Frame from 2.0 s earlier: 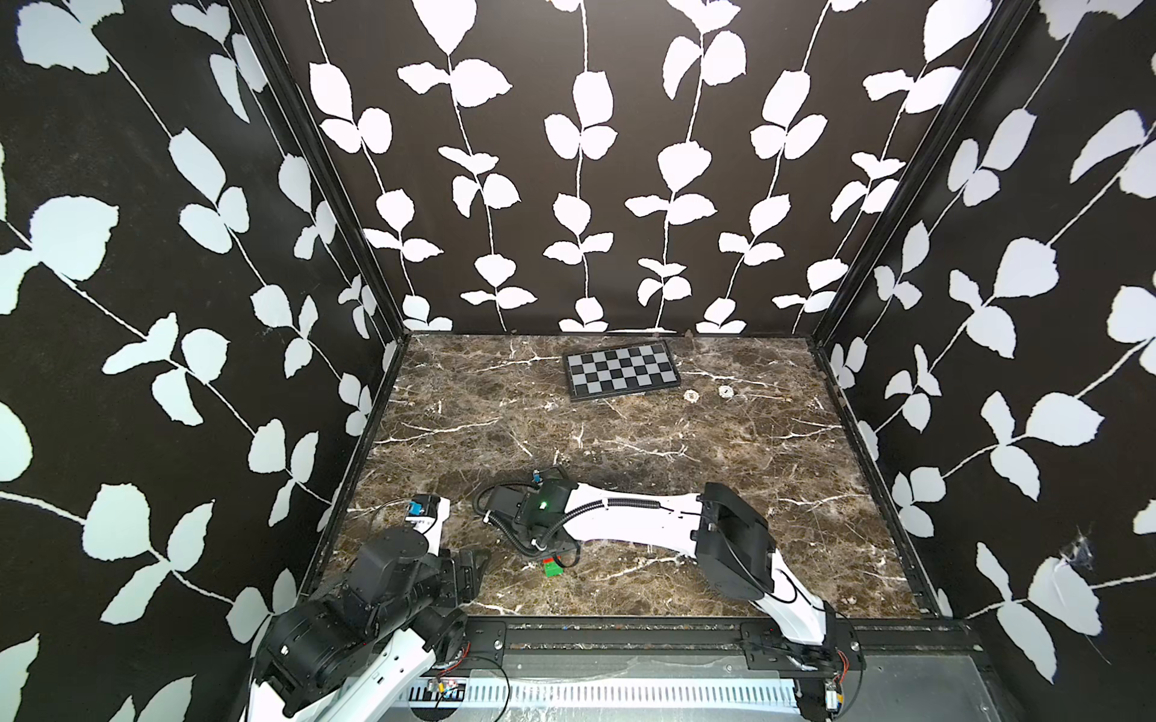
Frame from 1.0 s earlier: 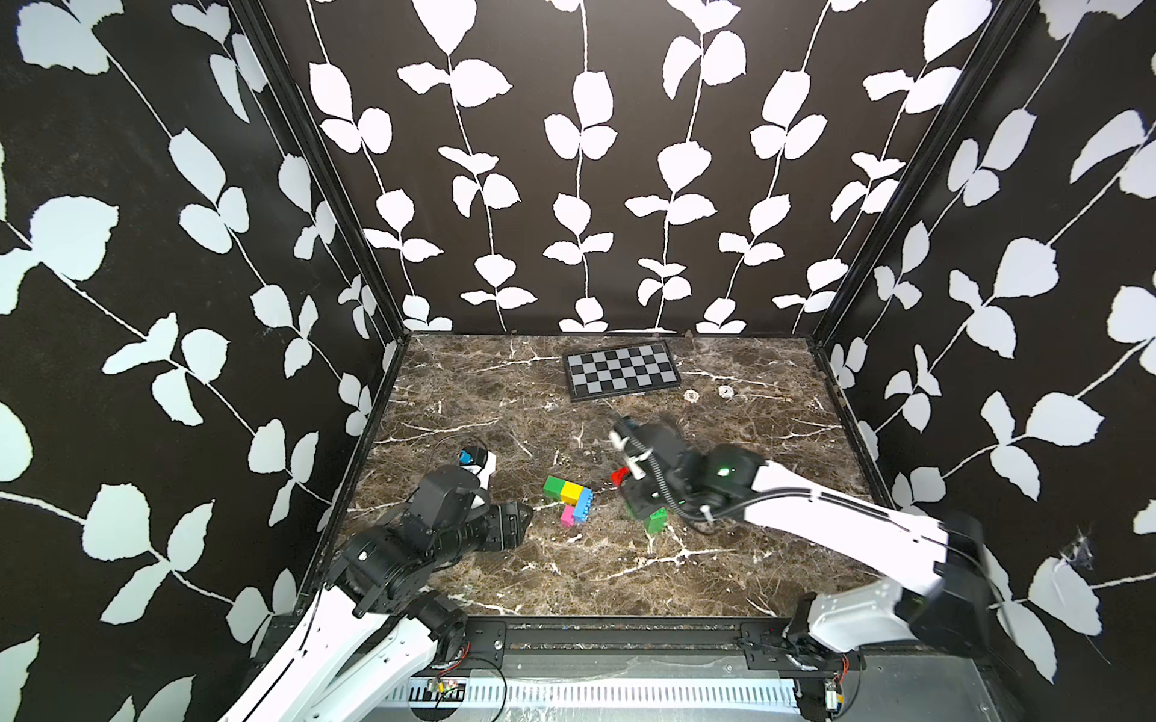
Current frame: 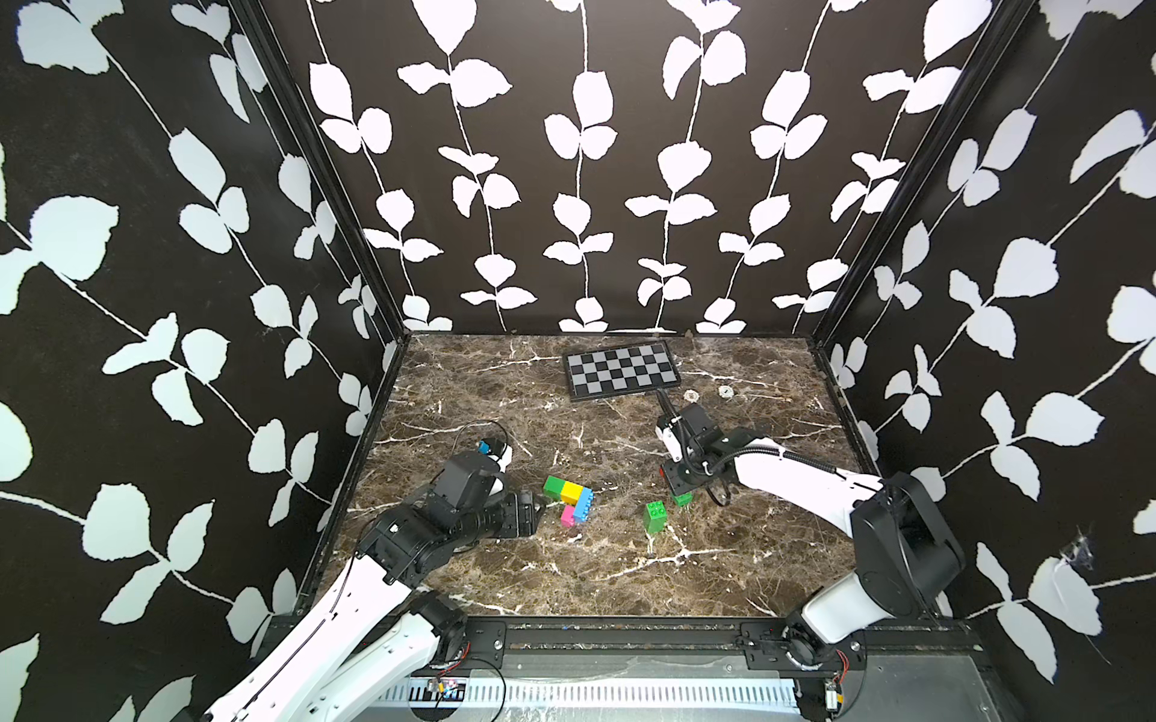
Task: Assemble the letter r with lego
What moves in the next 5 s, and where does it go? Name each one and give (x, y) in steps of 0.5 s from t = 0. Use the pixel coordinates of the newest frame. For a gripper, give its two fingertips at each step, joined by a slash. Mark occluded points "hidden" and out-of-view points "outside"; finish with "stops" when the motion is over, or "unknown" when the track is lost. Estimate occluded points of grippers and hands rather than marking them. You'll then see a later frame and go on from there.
robot's left gripper: (510, 507)/(544, 506) (509, 508)/(543, 506) (510, 508)/(544, 506) (513, 508)/(547, 504) (515, 509)/(549, 505) (517, 509)/(551, 505) (518, 508)/(552, 504) (518, 508)/(552, 504) (527, 508)/(560, 503) (564, 503)/(591, 498) (608, 506)/(630, 503)
robot's right gripper: (667, 479)/(676, 475) (661, 480)/(674, 475) (661, 485)/(680, 478) (665, 491)/(679, 486) (667, 492)/(681, 486) (664, 490)/(681, 483) (664, 489)/(681, 482) (666, 486)/(675, 482) (679, 451)/(688, 446) (681, 462)/(685, 453) (678, 492)/(679, 481)

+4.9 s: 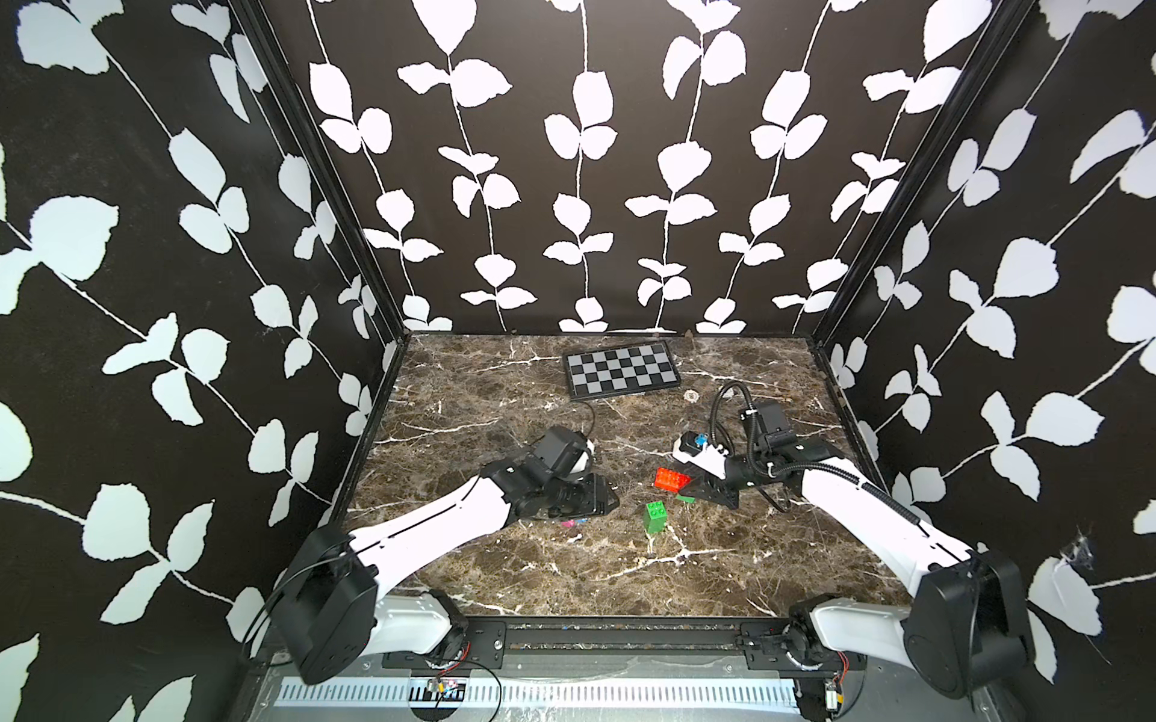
red and green lego piece: (677, 486) (672, 502) (674, 507) (674, 495) (681, 491) (692, 514) (685, 535) (673, 539) (674, 540) (673, 521) (656, 506)
robot's left gripper: (594, 506)/(618, 502) (623, 502)/(639, 500) (631, 501)/(639, 499) (640, 505)/(643, 504) (639, 510)/(641, 509) (635, 513)/(636, 513) (634, 514)/(635, 513) (633, 515)/(635, 514) (631, 516)/(632, 516) (626, 512)/(627, 512) (625, 504)/(625, 504)
robot's right gripper: (680, 490)/(681, 479) (677, 506)/(677, 494) (677, 516)/(676, 504) (676, 512)/(674, 500) (682, 471)/(689, 464) (696, 521)/(707, 519) (683, 536)/(694, 534) (669, 541)/(679, 539) (664, 545)/(674, 542) (674, 513)/(684, 507) (657, 518)/(664, 508)

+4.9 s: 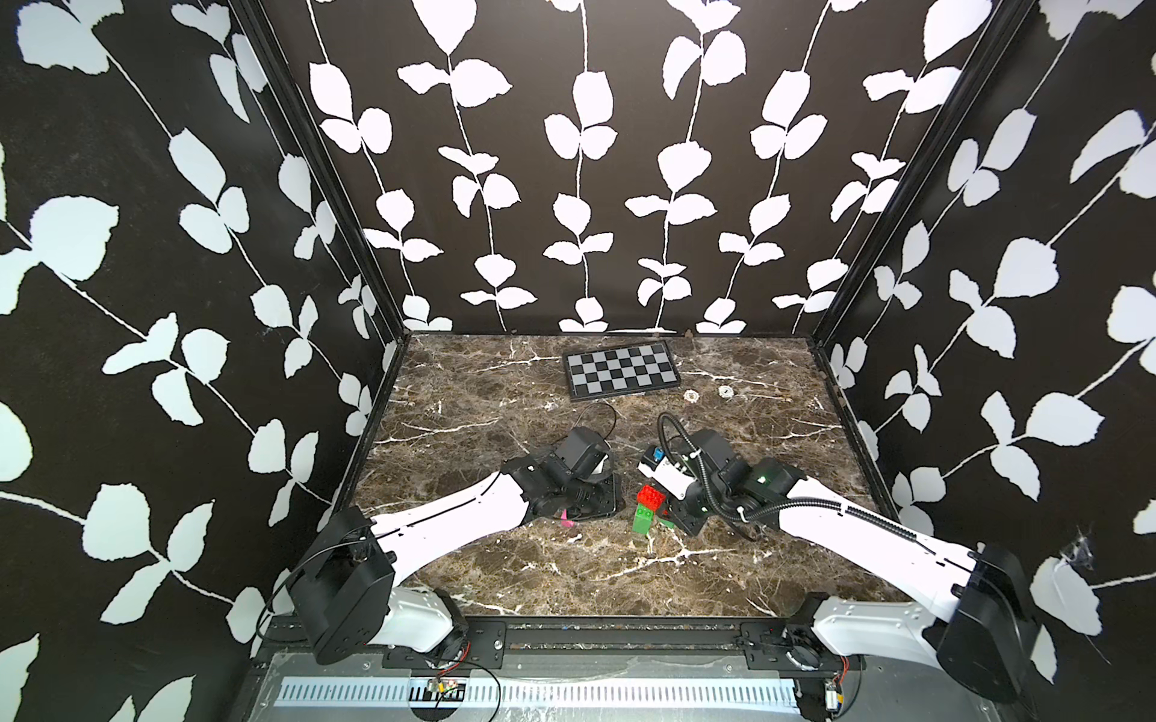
robot's left gripper: (624, 505)/(624, 505) (629, 503)/(629, 503) (632, 504)/(632, 504) (635, 500)/(636, 500) (636, 500)/(636, 500) (636, 501)/(636, 501) (636, 502)/(637, 502) (638, 501)/(638, 501) (644, 499)/(645, 499) stops

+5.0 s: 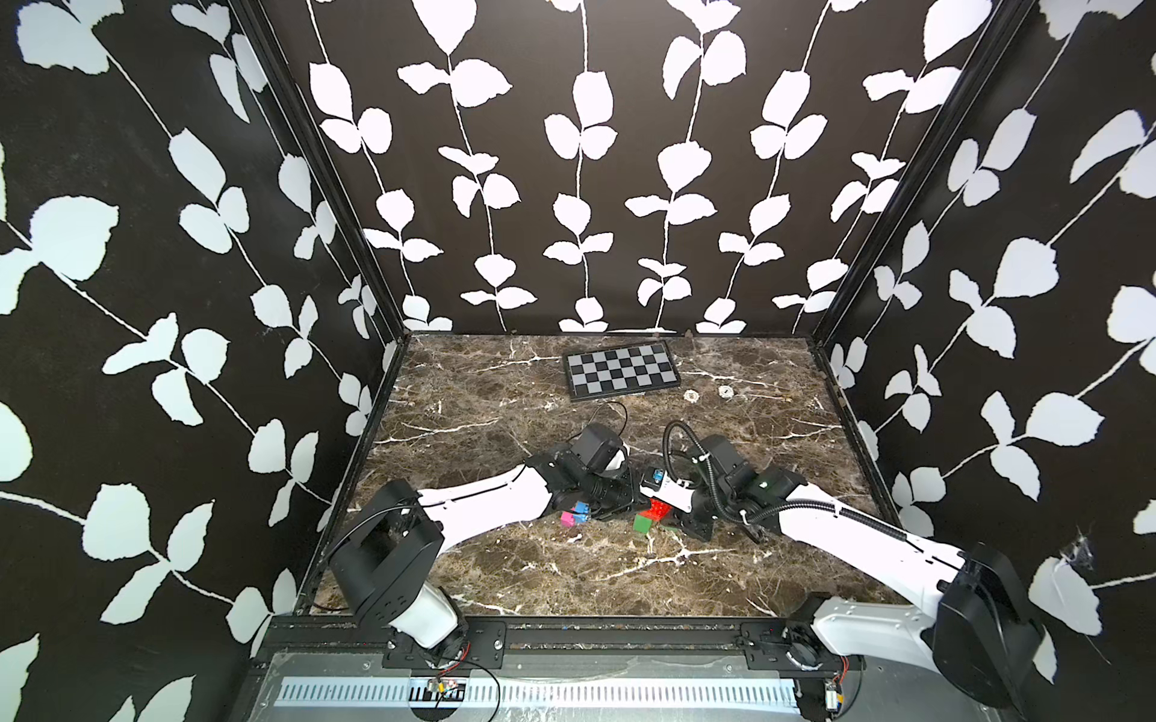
robot's left gripper: (648, 506)/(648, 506) (651, 507)/(651, 507) (650, 504)/(650, 504) (648, 502)/(648, 502) (650, 499)/(655, 497) (652, 492)/(659, 490) (601, 484)/(609, 482) (556, 512)/(567, 509) stops
robot's right gripper: (661, 522)/(664, 511) (661, 519)/(666, 502) (652, 510)/(657, 492) (651, 509)/(657, 491) (652, 510)/(658, 493) (652, 500)/(660, 485) (645, 492)/(651, 484) (637, 509)/(647, 496) stops

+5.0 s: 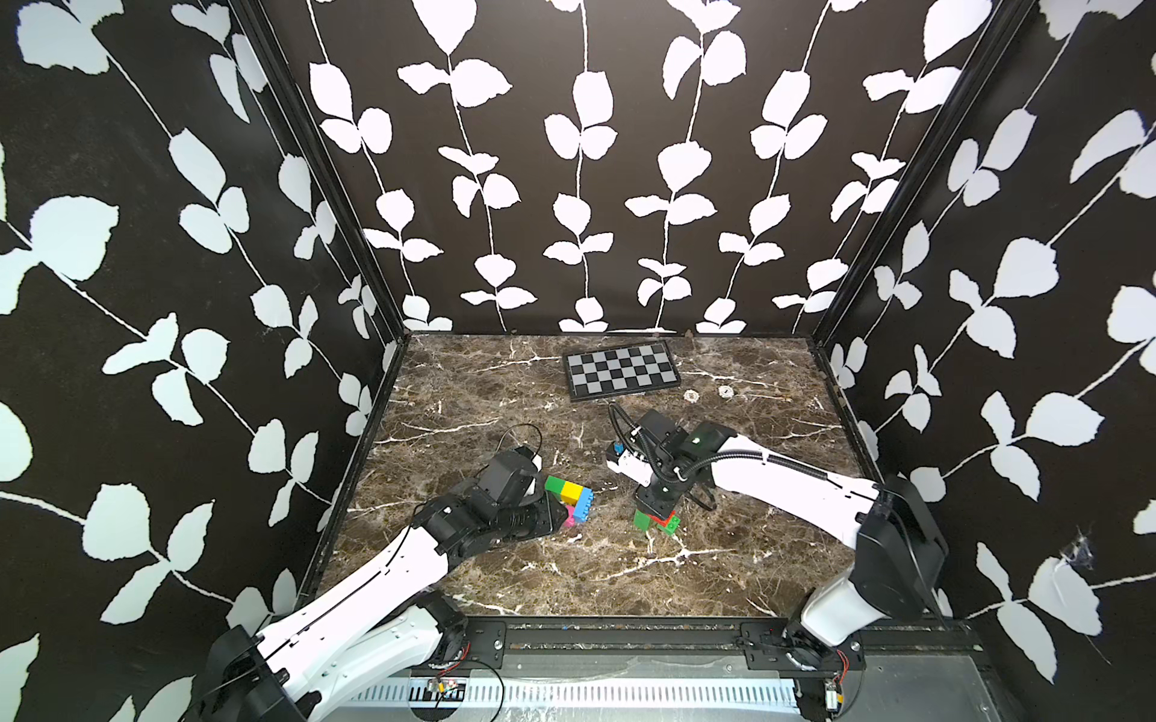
red and green lego piece: (659, 516) (659, 516) (659, 516) (659, 516) (663, 519) (666, 521) (657, 503) (649, 494) (636, 466) stops
tall green lego block: (643, 516) (643, 516) (643, 516) (643, 516) (647, 519) (650, 521) (639, 505) (626, 492) (612, 455) stops
robot's left gripper: (555, 517)/(567, 513) (554, 521)/(566, 517) (552, 527)/(564, 523) (552, 529)/(564, 525) (552, 529)/(564, 525) (553, 529)/(565, 526) (543, 522)/(569, 516) (526, 515)/(556, 510) stops
robot's right gripper: (639, 510)/(647, 499) (640, 512)/(646, 503) (638, 513)/(645, 503) (639, 512)/(646, 503) (641, 512)/(649, 503) (644, 520)/(652, 510) (635, 498)/(643, 488) (637, 480)/(644, 480) (633, 447)/(637, 452) (631, 448)/(634, 453) (627, 440)/(639, 458)

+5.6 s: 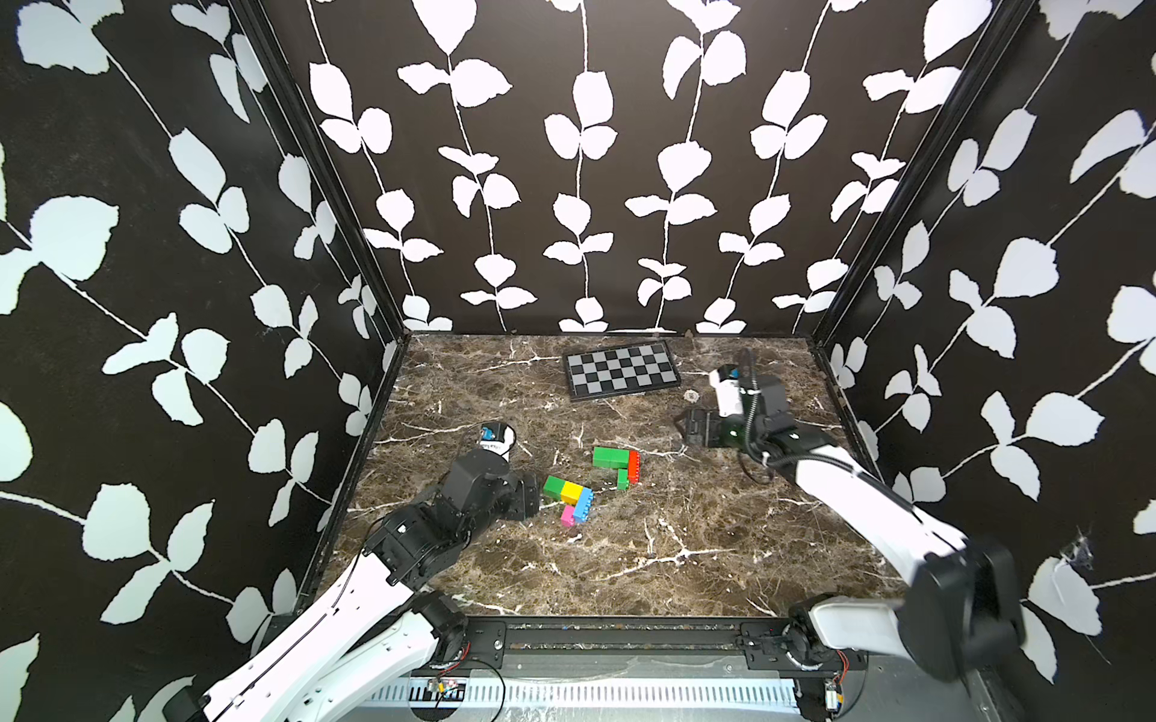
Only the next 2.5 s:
robot's left gripper: (505, 475)/(540, 476) (483, 433)/(527, 445) (431, 434)/(475, 431) stops
robot's right gripper: (673, 421)/(709, 422) (737, 443)/(786, 437) (747, 447)/(790, 447) (742, 431)/(785, 431) stops

